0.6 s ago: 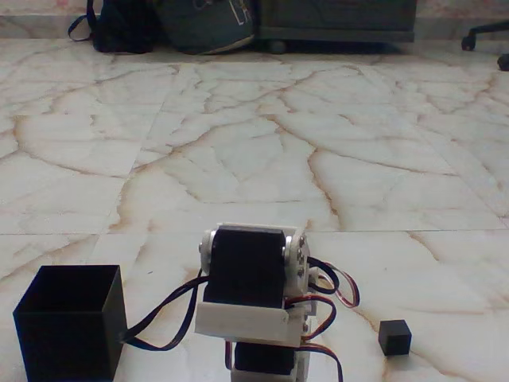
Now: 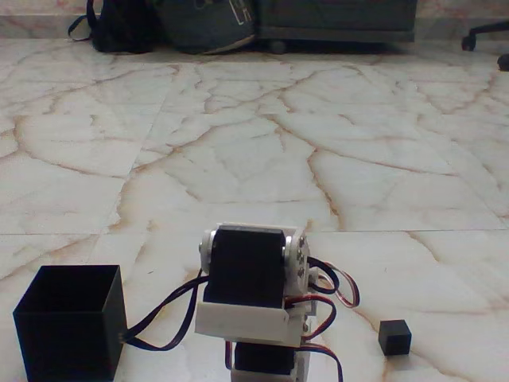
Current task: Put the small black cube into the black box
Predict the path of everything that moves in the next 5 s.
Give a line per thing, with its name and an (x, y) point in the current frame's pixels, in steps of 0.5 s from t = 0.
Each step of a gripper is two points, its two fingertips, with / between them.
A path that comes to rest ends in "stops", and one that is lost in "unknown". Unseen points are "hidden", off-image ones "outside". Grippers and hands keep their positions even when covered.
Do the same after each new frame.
small black cube: (394, 337) (394, 337) (394, 337) (399, 337) (404, 337) (408, 337) hidden (176, 232) (126, 237) hidden hidden
gripper: outside outside (338, 323)/(338, 330) (398, 310)/(399, 318) (416, 339)/(416, 346) (406, 347)/(406, 350) (339, 281)/(338, 284) (211, 251)/(210, 254) (129, 238)/(128, 241) (86, 274)/(85, 278) (89, 283)/(87, 289)

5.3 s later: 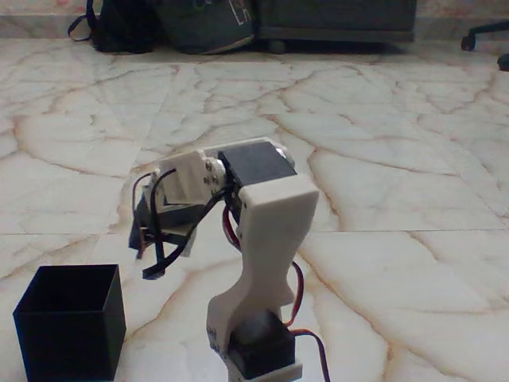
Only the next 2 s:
gripper: (175, 259)/(173, 265) (299, 351)/(298, 358) outside outside outside

